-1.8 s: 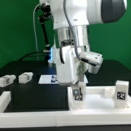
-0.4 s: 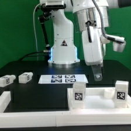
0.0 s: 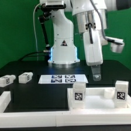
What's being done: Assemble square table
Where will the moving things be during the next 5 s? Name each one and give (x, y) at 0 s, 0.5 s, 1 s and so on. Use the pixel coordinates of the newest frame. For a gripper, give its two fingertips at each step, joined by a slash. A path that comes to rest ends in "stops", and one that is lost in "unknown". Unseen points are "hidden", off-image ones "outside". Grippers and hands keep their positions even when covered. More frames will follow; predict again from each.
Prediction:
white square tabletop: (99, 102) (99, 102) (99, 102) (99, 102) (99, 102) (98, 100) (98, 100) (96, 100) (85, 98) (80, 97) (79, 97)
gripper: (98, 74)/(98, 79) (91, 77)/(92, 83) (91, 81)/(93, 87) (93, 88)/(96, 96) (94, 89)/(98, 97) (95, 91)/(96, 94) (96, 92)/(96, 93) (96, 92)/(96, 93) (76, 90)/(77, 91) (70, 91)/(71, 92) (59, 93)/(61, 93)

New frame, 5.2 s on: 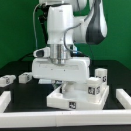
white square tabletop: (79, 97) (74, 95) (69, 94) (66, 93) (73, 95) (72, 94) (93, 99) (93, 99) (93, 99) (98, 99) (99, 101)
gripper: (59, 93)/(60, 93) (52, 95)/(54, 95) (50, 96)/(52, 96) (48, 100)/(49, 100) (70, 106)/(69, 105) (69, 105)/(68, 105) (91, 111)/(90, 110) (91, 111)/(90, 110) (91, 110)/(90, 110) (96, 110)/(96, 109) (96, 110)/(95, 107)

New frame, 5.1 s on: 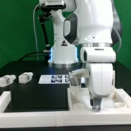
white square tabletop: (99, 101) (99, 101) (99, 101) (98, 101) (96, 101) (93, 101) stops
gripper: (97, 110)/(94, 106) (97, 110)/(92, 104) (97, 110)/(92, 104) (81, 88)/(79, 84) (68, 71)/(73, 69) (54, 71)/(66, 69) (40, 69)/(59, 68) (32, 68)/(53, 68) (21, 67)/(40, 67) (18, 70)/(36, 68) (18, 73)/(34, 71)

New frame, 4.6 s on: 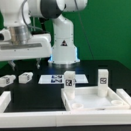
white table leg with tags: (26, 78) (26, 78) (26, 78) (26, 78) (26, 78) (26, 78) (27, 78) (28, 78) (28, 76) (31, 67) (36, 59)
gripper: (17, 70)/(35, 69) (19, 73)/(35, 70) (14, 74)/(30, 72) (15, 75)/(31, 73) (18, 75)/(33, 74) (18, 76)/(33, 74) (20, 77)/(33, 76) (23, 77)/(30, 76) (23, 77)/(30, 76) (26, 62)/(33, 60) (27, 62)/(34, 61)

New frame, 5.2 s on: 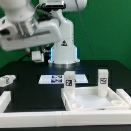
white square tabletop: (93, 101) (93, 101) (93, 101) (93, 101) (93, 101) (93, 101) (93, 101) (93, 101) (94, 100) (95, 100) (97, 100)
white table leg with tags: (38, 57) (52, 50) (66, 44) (76, 39) (85, 50) (108, 74) (105, 74) (116, 85) (118, 88) (120, 90) (121, 91)
gripper: (32, 55)/(40, 54) (38, 46)/(47, 45) (49, 39)/(59, 38) (70, 30)/(81, 29) (80, 37)/(91, 36) (103, 65)/(114, 64) (101, 66)/(111, 65) (111, 75)/(122, 75) (113, 77)/(123, 77) (115, 81)/(125, 81) (116, 83)/(127, 83)

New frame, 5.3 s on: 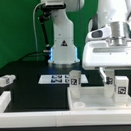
white table leg with tags: (121, 91) (121, 91) (121, 91) (121, 91) (120, 91) (119, 91) (119, 91) (122, 91) (122, 92) (121, 93) (121, 94)
gripper: (110, 83)/outside (109, 83)/outside (106, 78)/(130, 78) (107, 78)/(130, 77) (103, 80)/(127, 80) (114, 83)/outside (112, 84)/outside (118, 84)/(130, 85) (116, 84)/(126, 87) (115, 85)/(118, 89) (115, 83)/(125, 91)

